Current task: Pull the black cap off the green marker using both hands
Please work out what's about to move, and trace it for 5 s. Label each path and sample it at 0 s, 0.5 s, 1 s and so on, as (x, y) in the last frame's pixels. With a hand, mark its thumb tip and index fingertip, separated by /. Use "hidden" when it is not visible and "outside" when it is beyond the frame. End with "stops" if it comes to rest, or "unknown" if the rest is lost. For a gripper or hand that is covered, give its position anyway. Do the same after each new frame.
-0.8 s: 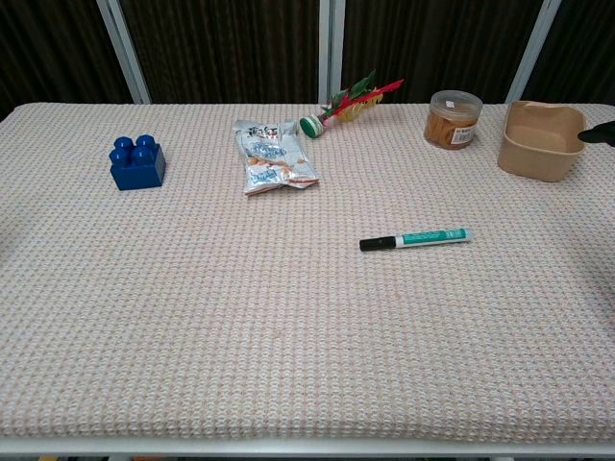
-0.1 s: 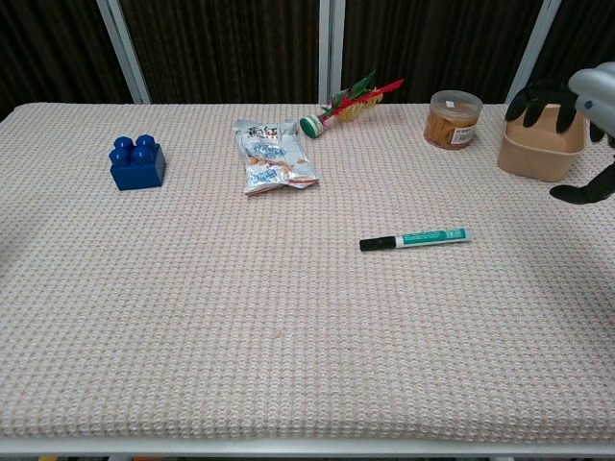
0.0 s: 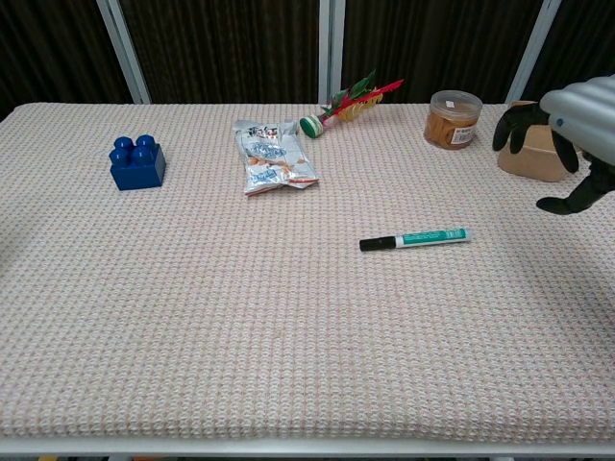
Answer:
green and white marker: (423, 239) (423, 239) (423, 239) (423, 239) (421, 239) (421, 239) (417, 227) (396, 186) (337, 160) (309, 159) (307, 156)
black marker cap: (378, 244) (378, 244) (378, 244) (378, 244) (376, 244) (375, 243) (371, 231) (348, 190) (289, 162) (261, 158) (260, 155)
left robot hand: outside outside outside outside outside outside outside (13, 238)/(37, 153) (103, 191)/(120, 126) (195, 179)/(200, 134) (223, 173)/(226, 130)
right robot hand: (538, 204)/(496, 148) (499, 223)/(470, 195) (461, 226)/(443, 210) (461, 236)/(443, 222) (454, 241)/(437, 228) (450, 244)/(434, 230) (446, 233)/(430, 219) (426, 193)/(410, 178) (371, 170)/(356, 153) (342, 171)/(330, 152) (339, 168)/(327, 149)

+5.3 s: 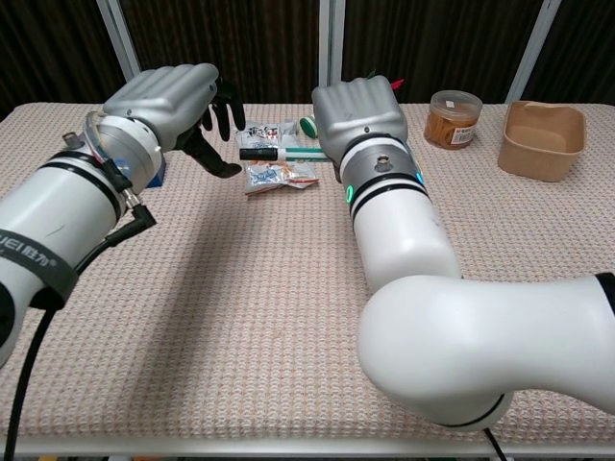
green and white marker: (306, 155) (294, 157) (293, 158) (294, 158) (295, 160) (294, 161) (299, 162) (322, 163) (408, 172) (441, 240) (442, 241)
black marker cap: (258, 154) (247, 156) (246, 158) (247, 157) (248, 158) (247, 160) (242, 158) (218, 158) (121, 199) (131, 248) (131, 248)
left robot hand: (239, 169)/(241, 128) (234, 173)/(234, 137) (233, 168)/(229, 144) (233, 166)/(229, 150) (236, 166)/(232, 154) (238, 170)/(234, 155) (232, 167)/(227, 152) (204, 167)/(199, 155) (109, 209)/(103, 197) (120, 258)/(123, 189) outside
right robot hand: (337, 166)/(325, 148) (326, 167)/(313, 150) (324, 170)/(312, 152) (324, 170)/(312, 153) (323, 171)/(312, 154) (322, 173)/(311, 156) (328, 173)/(317, 156) (352, 176)/(340, 159) (437, 184)/(423, 167) (467, 244)/(436, 158) (604, 234)/(591, 101)

